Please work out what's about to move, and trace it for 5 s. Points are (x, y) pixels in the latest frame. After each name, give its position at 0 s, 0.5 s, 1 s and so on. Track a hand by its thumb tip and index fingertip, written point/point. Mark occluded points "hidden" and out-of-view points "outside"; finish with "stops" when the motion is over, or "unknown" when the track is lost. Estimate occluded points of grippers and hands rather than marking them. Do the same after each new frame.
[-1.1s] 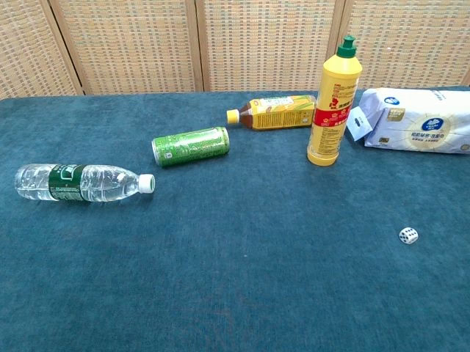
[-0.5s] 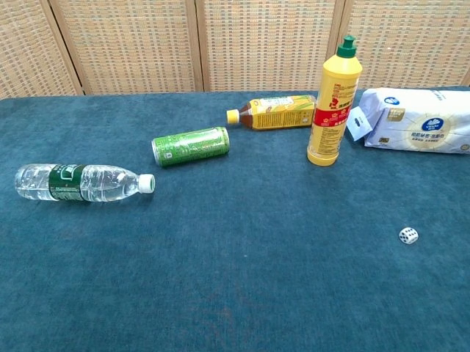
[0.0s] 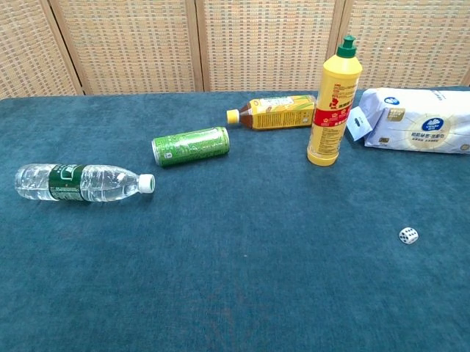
black and silver robot hand: outside outside (469, 231)/(438, 191) (449, 242)/(419, 203) (425, 253)/(398, 217) (418, 252)/(394, 219) (414, 244)/(395, 219) (419, 245)/(402, 221) (416, 244)/(402, 223) (412, 246)/(399, 225) (411, 243)/(401, 227)

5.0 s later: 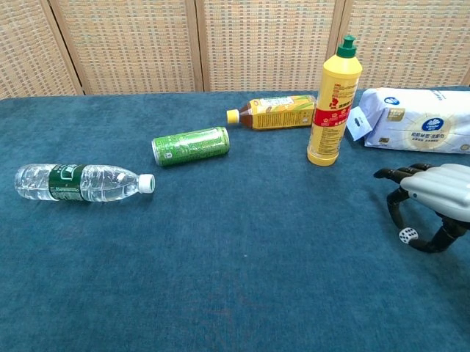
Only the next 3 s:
white die with dark pips: (408, 235) (407, 235) (404, 235) (405, 196) (412, 122) (408, 120) hidden
black and silver robot hand: (411, 243)/(401, 227) (413, 239)/(405, 225) (410, 241)/(400, 227) (410, 202)/(401, 187) (418, 129)/(408, 113) (420, 118)/(407, 98) (427, 128)/(405, 97)

